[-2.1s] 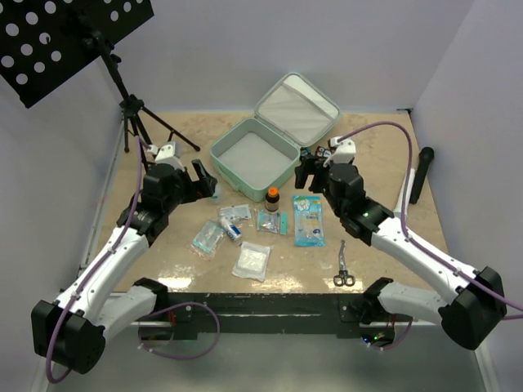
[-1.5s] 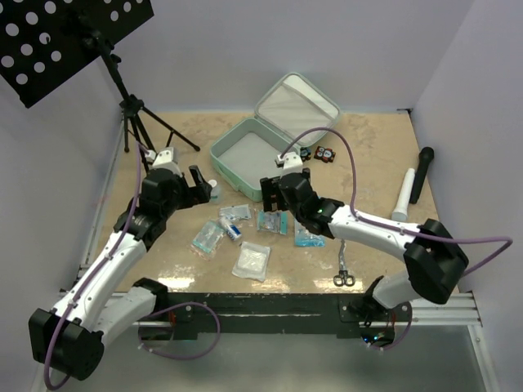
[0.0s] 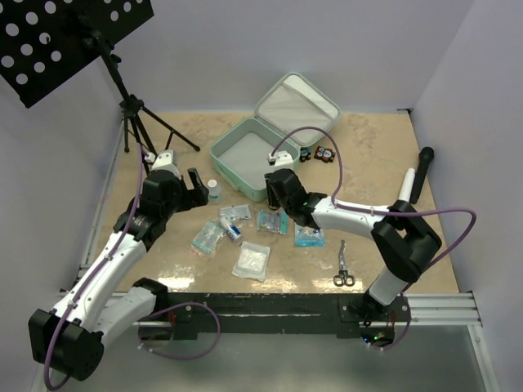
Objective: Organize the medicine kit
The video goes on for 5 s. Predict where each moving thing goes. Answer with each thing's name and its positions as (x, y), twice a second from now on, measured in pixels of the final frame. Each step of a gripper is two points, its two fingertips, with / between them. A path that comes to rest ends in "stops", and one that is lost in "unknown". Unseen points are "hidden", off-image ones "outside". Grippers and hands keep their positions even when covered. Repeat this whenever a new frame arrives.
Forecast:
brown bottle with orange cap: (272, 199) (266, 184) (259, 169) (246, 158) (242, 150) (246, 149) (250, 149) (250, 149) (249, 146) stops
robot's right gripper: (271, 190)/(279, 188) (264, 157)/(273, 155) (260, 153)/(267, 153) (248, 149)/(255, 150) (243, 138)/(250, 140) (246, 138)/(260, 142) (254, 134)/(271, 136) (250, 145)/(250, 145) (254, 152)/(254, 152) (254, 145)/(256, 145) (249, 145)/(261, 144)

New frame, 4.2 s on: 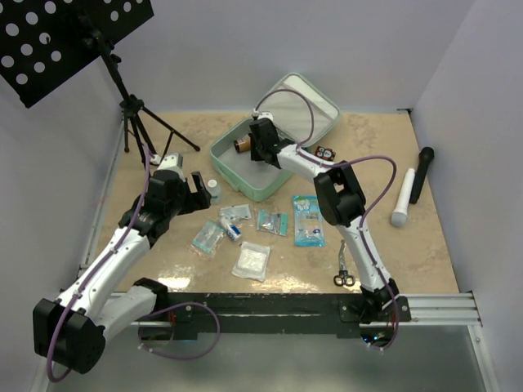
white plastic bottle: (214, 192) (214, 192) (214, 192) (214, 192) hidden (214, 192) (227, 178) (241, 177) (248, 182) (249, 182) (252, 181)
robot's left gripper: (184, 200)/(209, 195) (184, 200)/(209, 195) (188, 196)/(211, 192) (193, 198)/(220, 196) (206, 187)/(225, 187) (209, 186)/(217, 186) (213, 169)/(222, 170) (239, 168)/(246, 170) (248, 174)/(254, 177) (250, 174)/(255, 178) (245, 166)/(256, 172)
robot's right gripper: (257, 153)/(257, 153) (247, 143)/(256, 142) (251, 130)/(265, 129) (257, 159)/(271, 157) (265, 169)/(278, 168) (266, 172)/(280, 171) (248, 183)/(264, 174) (243, 188)/(263, 170) (244, 192)/(263, 177) (246, 192)/(260, 181) (247, 190)/(256, 182)

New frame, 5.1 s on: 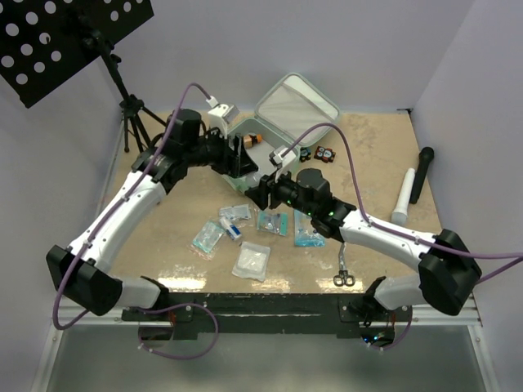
white plastic bottle: (253, 181) (258, 151) (253, 141) (260, 135) (260, 140) (259, 152) (260, 151) (259, 150) (259, 149) (257, 147) (254, 146)
robot's left gripper: (241, 160)/(257, 167) (192, 141)/(217, 140) (176, 167)/(200, 160) (178, 173)/(202, 166) (186, 180)/(208, 173) (188, 181)/(210, 174) (191, 183)/(213, 177) (195, 187)/(215, 180) stops
robot's right gripper: (247, 191)/(257, 183) (249, 166)/(258, 165) (242, 146)/(250, 152) (251, 138)/(259, 144) (249, 141)/(260, 150) (252, 144)/(264, 153) (272, 140)/(272, 140) (266, 148)/(266, 148) (270, 151)/(270, 151) (265, 152)/(265, 152) (263, 148)/(263, 148)

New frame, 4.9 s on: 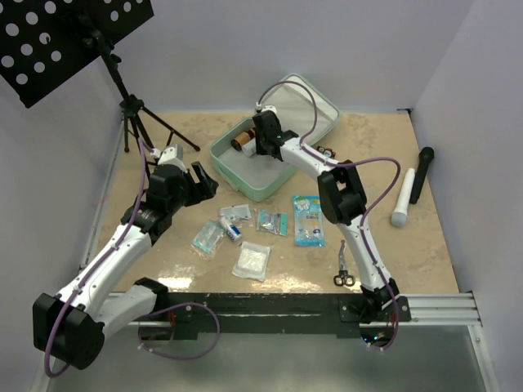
large blue cotton swab packet: (308, 220) (308, 220) (308, 220) (308, 220) (308, 221) (306, 221) (305, 221) (305, 221) (304, 220) (304, 216) (281, 165)
robot's left gripper: (196, 189)/(216, 183) (195, 190)/(215, 184) (192, 201)/(217, 194) (199, 212)/(221, 205) (203, 216)/(224, 209) (204, 218)/(225, 211) (205, 217)/(226, 211) (206, 217)/(227, 211) (206, 217)/(227, 210) (205, 217)/(226, 210) (198, 206)/(220, 199)
robot's right gripper: (263, 148)/(263, 148) (269, 134)/(276, 134) (267, 181)/(289, 179) (289, 211)/(310, 212) (292, 214)/(311, 215) (291, 215)/(304, 215) (289, 210)/(306, 210) (298, 214)/(314, 216) (297, 215)/(305, 216) (303, 212)/(304, 212) (283, 159)/(284, 159)

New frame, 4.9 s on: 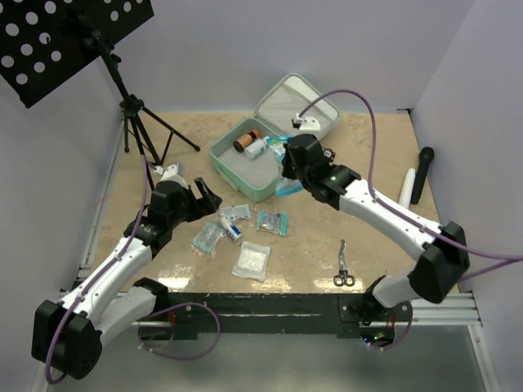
mint green medicine case: (275, 136) (275, 136) (275, 136) (275, 136) (271, 146) (270, 149) stops
large blue cotton swab packet: (284, 166) (258, 154) (245, 158) (239, 164) (242, 169) stops
robot's left gripper: (198, 206)/(220, 199) (195, 208)/(217, 200) (191, 206)/(214, 198) (189, 207)/(212, 199) (189, 208)/(213, 200) (189, 208)/(213, 200) (190, 208)/(213, 200) (191, 208)/(214, 201) (191, 209)/(214, 201) (194, 190)/(219, 181) (203, 185)/(227, 178)
robot's right gripper: (285, 161)/(286, 161) (260, 148)/(261, 147) (247, 149)/(247, 148) (239, 160)/(240, 159) (234, 167)/(243, 160) (241, 154)/(243, 153) (252, 171)/(252, 171) (240, 176)/(241, 175) (239, 170)/(251, 166) (260, 168)/(275, 165) (269, 188)/(282, 186)

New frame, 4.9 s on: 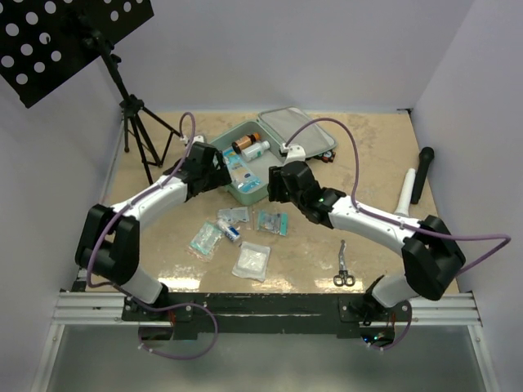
mint green medicine case: (270, 152) (270, 152) (278, 174) (284, 193) (286, 201) stops
brown bottle with orange cap: (246, 142) (247, 142) (261, 156) (270, 186) (270, 212) (271, 218) (271, 218) (271, 218) hidden hidden (271, 218)
white plastic bottle: (256, 150) (256, 150) (266, 167) (270, 199) (271, 224) (271, 229) stops
large blue cotton swab packet: (240, 171) (241, 171) (240, 180) (239, 190) (241, 200) (241, 204) stops
clear bag of teal plasters: (205, 240) (205, 240) (199, 244) (192, 249) (190, 252) stops
small bag of wipe sachets: (234, 216) (234, 216) (232, 225) (230, 236) (230, 247) (230, 251) (230, 252) (230, 252) (230, 252) hidden hidden
white and blue bandage roll: (229, 231) (229, 231) (223, 238) (218, 248) (216, 259) (216, 263) (216, 264) (216, 264) (216, 264) hidden hidden
white gauze pad packet: (252, 261) (252, 261) (252, 264) (250, 270) (250, 279) stops
small clear bag with teal header: (271, 222) (271, 222) (273, 232) (275, 243) (278, 252) (279, 256) (279, 256) (279, 256) (279, 256) hidden hidden
robot's left gripper: (203, 186)/(227, 178) (207, 178)/(228, 173) (220, 175)/(224, 175) (222, 186)/(223, 186) (224, 197)/(225, 197) (223, 201)/(224, 201) (222, 202)/(223, 202) (221, 202)/(224, 202) (204, 185)/(226, 179) (173, 205)/(198, 192) (156, 216)/(178, 198)
robot's right gripper: (268, 187)/(282, 185) (271, 193)/(285, 190) (273, 191)/(287, 188) (279, 199)/(293, 196) (280, 205)/(293, 201) (271, 198)/(281, 194) (265, 209)/(269, 206) (262, 212)/(268, 209) (265, 199)/(279, 195) (218, 261)/(232, 246) (205, 276)/(220, 261)

